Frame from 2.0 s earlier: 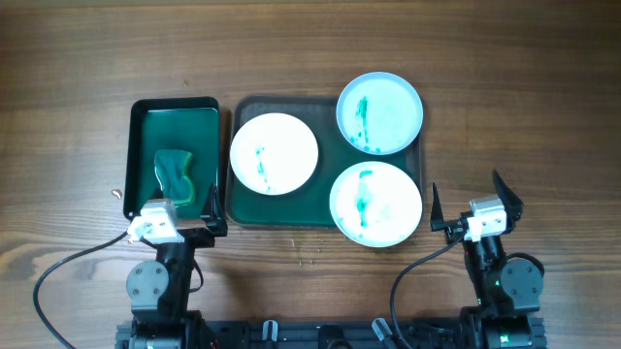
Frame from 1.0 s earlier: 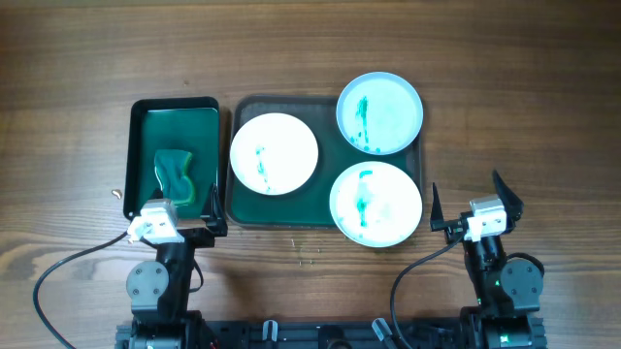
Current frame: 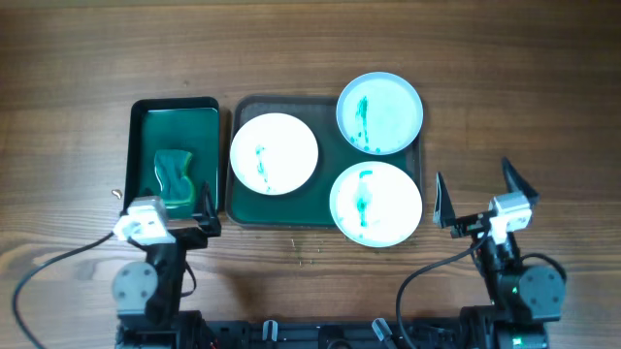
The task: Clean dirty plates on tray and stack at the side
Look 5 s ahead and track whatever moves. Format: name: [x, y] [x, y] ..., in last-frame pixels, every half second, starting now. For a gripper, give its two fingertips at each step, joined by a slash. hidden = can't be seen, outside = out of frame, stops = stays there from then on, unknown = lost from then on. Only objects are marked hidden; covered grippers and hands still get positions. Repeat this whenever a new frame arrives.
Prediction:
green sponge: [175, 176] [175, 176] [175, 176] [175, 176] [175, 176] [175, 176] [175, 178] [174, 179] [175, 170] [196, 146] [249, 142]
robot's left gripper: [150, 188]/[202, 182] [126, 159]/[185, 146] [164, 146]/[215, 133] [148, 151]/[199, 133] [148, 151]/[199, 132] [159, 153]/[190, 141] [167, 175]/[188, 166] [159, 183]/[182, 177] [175, 176]/[175, 176] [178, 127]/[178, 127] [264, 149]/[264, 149]
robot's right gripper: [440, 173]/[500, 158] [431, 128]/[485, 112] [373, 120]/[389, 119] [325, 136]/[342, 139] [311, 150]/[321, 150] [313, 150]/[314, 150] stops

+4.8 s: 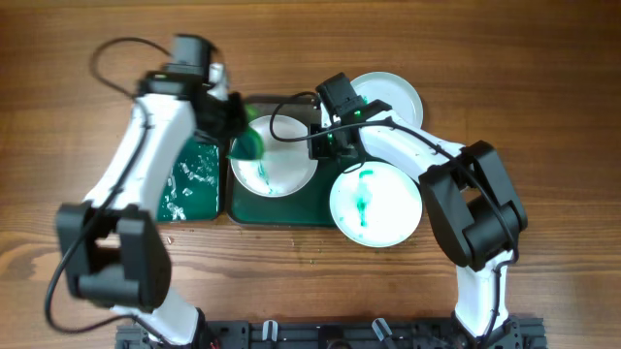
green sponge: [245, 138] [254, 149] [262, 161] [277, 158] [266, 172] [239, 162] [210, 144] [187, 130] stops
white plate: [275, 155] [275, 156] [275, 158] [276, 158] [276, 162] [287, 144] [299, 120] [310, 98] [310, 90] [291, 141] [290, 168]
robot's left gripper: [244, 129]/[244, 129] [272, 153]/[272, 153] [253, 153]/[253, 153] [288, 145]/[288, 145] [250, 165]/[250, 165] [233, 140]/[233, 140] [175, 113]/[175, 113] stops
robot's right gripper: [315, 150]/[315, 150] [316, 151]/[317, 151] [316, 151]/[317, 151] [317, 151]/[317, 151] [315, 153]/[315, 153] [316, 154]/[316, 154] [341, 125]/[341, 125] [337, 102]/[337, 102] [336, 96]/[336, 96] [332, 126]/[332, 126] [316, 157]/[339, 153]

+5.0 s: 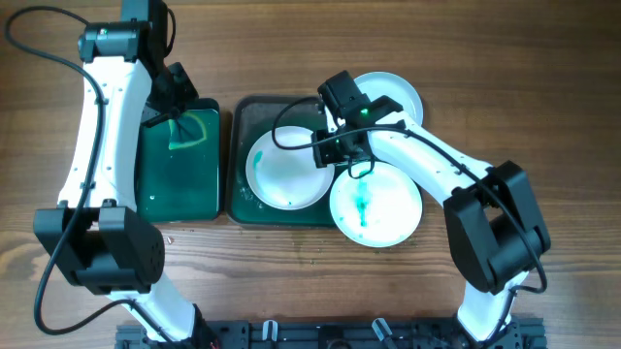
green sponge: [187, 130] [189, 129] [194, 128] [205, 128] [264, 134] [283, 151] [277, 153] [284, 153] [293, 157] [290, 160] [274, 149]
white plate: [290, 168] [290, 168] [289, 155] [290, 142] stops
robot's left gripper: [175, 113]/[175, 113] [177, 113]/[177, 113] [179, 112]/[179, 112] [194, 112]/[194, 112] [256, 119]/[256, 119] [273, 142]/[273, 142] [290, 135]/[290, 135] [273, 145]/[273, 145] [275, 120]/[275, 120] [293, 151]/[293, 151] [265, 123]/[265, 123]
robot's right gripper: [316, 157]/[339, 153] [318, 142]/[332, 133] [322, 143]/[322, 142] [332, 148]/[333, 148] stops

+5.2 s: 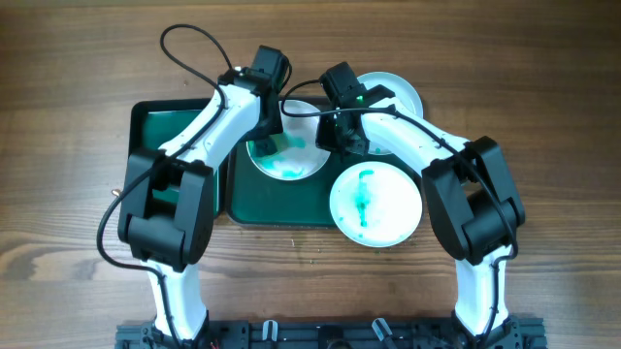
green sponge: [266, 144] [229, 145] [182, 144] [183, 144] [185, 143] [206, 139] [212, 138] stops
white plate: [289, 140] [289, 142] [291, 131] [296, 112] [289, 137] [387, 106] [448, 131] [475, 157] stops
white plate: [376, 204] [376, 204] [376, 204] [376, 204] [376, 204] [376, 204] [376, 204] [376, 204] [376, 204] [364, 201] [329, 192]
robot's left gripper: [253, 131]/[253, 131] [216, 127]/[216, 127] [170, 127]/[170, 127] [170, 127]/[170, 127] [171, 126]/[172, 126] [198, 121]/[198, 121] stops
robot's right gripper: [331, 145]/[331, 145] [329, 147]/[329, 147] [334, 117]/[334, 117] [332, 109]/[332, 109] [329, 121]/[330, 121] [428, 104]/[428, 104] [510, 165]/[511, 165] [484, 186]/[501, 201] [413, 205]/[431, 211] [412, 203]/[419, 205] [359, 177]/[360, 178]

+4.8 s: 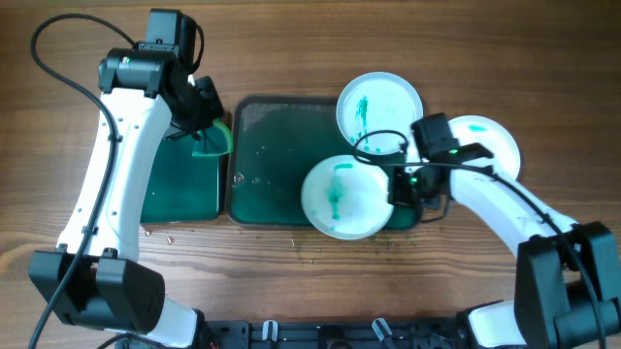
green sponge: [213, 138] [222, 139] [239, 142] [260, 161] [283, 186] [286, 185] [277, 183] [296, 191] [268, 184] [294, 164] [255, 142]
white plate: [347, 197] [301, 184] [289, 181] [287, 181] [288, 182] [286, 182] [282, 182] [286, 182] [284, 181] [286, 181] [289, 182]
robot's left gripper: [203, 120]/[203, 120] [210, 122]/[210, 122] [238, 126]/[238, 126] [264, 140]/[264, 140] [276, 181]/[276, 181] [291, 164]/[291, 164] [264, 176]/[264, 176] [300, 174]/[300, 174] [264, 182]/[264, 182] [282, 152]/[282, 152] [251, 140]/[251, 140]
robot's right gripper: [391, 197]/[391, 198] [331, 183]/[339, 185] [330, 169]/[339, 171] [330, 176]/[330, 176] stops

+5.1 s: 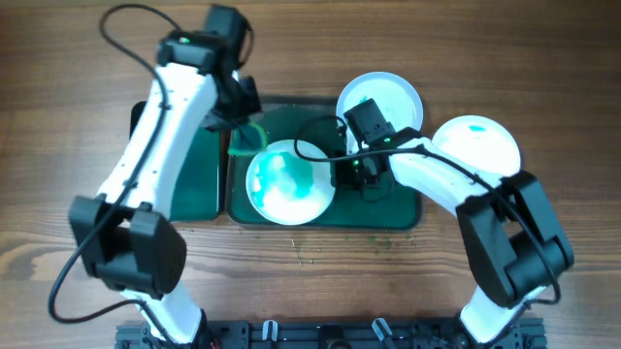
green sponge: [247, 138] [231, 132] stops
white plate: [290, 182] [328, 168] [340, 120] [342, 127] [360, 145] [483, 165] [475, 156] stops
pale blue plate: [379, 112] [379, 112] [379, 112] [379, 112] [379, 112] [379, 112] [379, 112] [379, 112] [379, 112] [357, 126] [331, 145]
robot's left gripper: [240, 120]/[240, 120] [223, 114]/[223, 114] stops
robot's right gripper: [335, 179]/[335, 179] [367, 157]/[367, 157] [360, 126]/[360, 126] [349, 141]/[350, 140] [409, 135]/[409, 135] [530, 183]/[530, 183] [478, 141]/[497, 153] [417, 99]/[433, 102] [411, 104]/[421, 105] [397, 124]/[398, 124] [371, 147]/[372, 147]

